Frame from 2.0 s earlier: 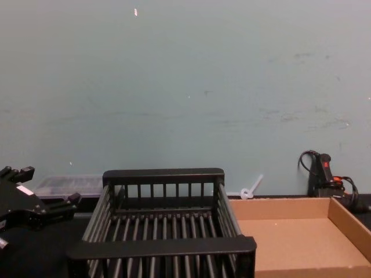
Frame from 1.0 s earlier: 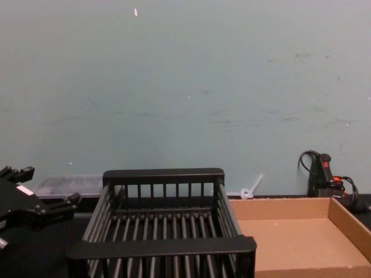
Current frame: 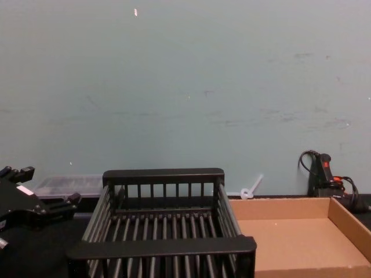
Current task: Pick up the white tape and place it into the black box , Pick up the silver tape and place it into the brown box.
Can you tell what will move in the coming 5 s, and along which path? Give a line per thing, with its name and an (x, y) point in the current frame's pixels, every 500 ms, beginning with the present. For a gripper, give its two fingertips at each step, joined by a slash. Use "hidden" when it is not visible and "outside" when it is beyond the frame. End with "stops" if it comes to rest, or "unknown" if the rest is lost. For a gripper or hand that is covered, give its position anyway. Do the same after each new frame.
white tape roll: hidden hidden hidden (342, 234) (307, 215) (249, 197) (211, 194) (202, 194) (193, 232) (186, 258) (186, 258)
right gripper: outside outside outside (351, 216)/(354, 212) (316, 197)/(320, 193) (258, 180)/(263, 175) (220, 177)/(226, 172) (212, 177)/(217, 172) (209, 180)/(221, 170) (202, 184)/(227, 166) (206, 183)/(238, 162)

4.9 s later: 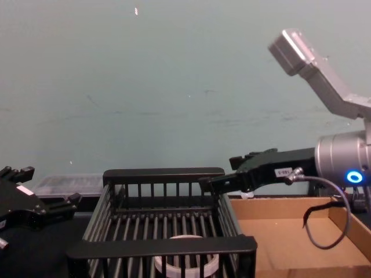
right gripper: (201, 185)/(232, 163) (230, 176)/(261, 155) (271, 208)/(300, 181) (291, 277)/(318, 243) outside outside outside outside outside outside outside

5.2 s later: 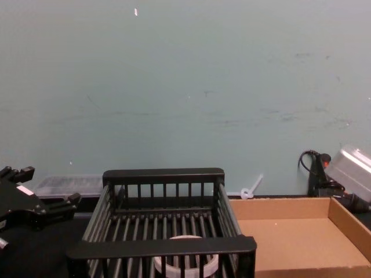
silver tape roll: hidden hidden hidden (320, 236) (318, 225) (316, 228) (320, 233) (334, 247) stops
right gripper: outside outside (308, 277)/(314, 277) (319, 226)/(326, 220) (319, 217)/(326, 213) (317, 219)/(324, 214) (314, 220)/(326, 214) (308, 223)/(333, 212) (307, 220)/(341, 205) (322, 195)/(361, 178) (350, 209)/(369, 192)

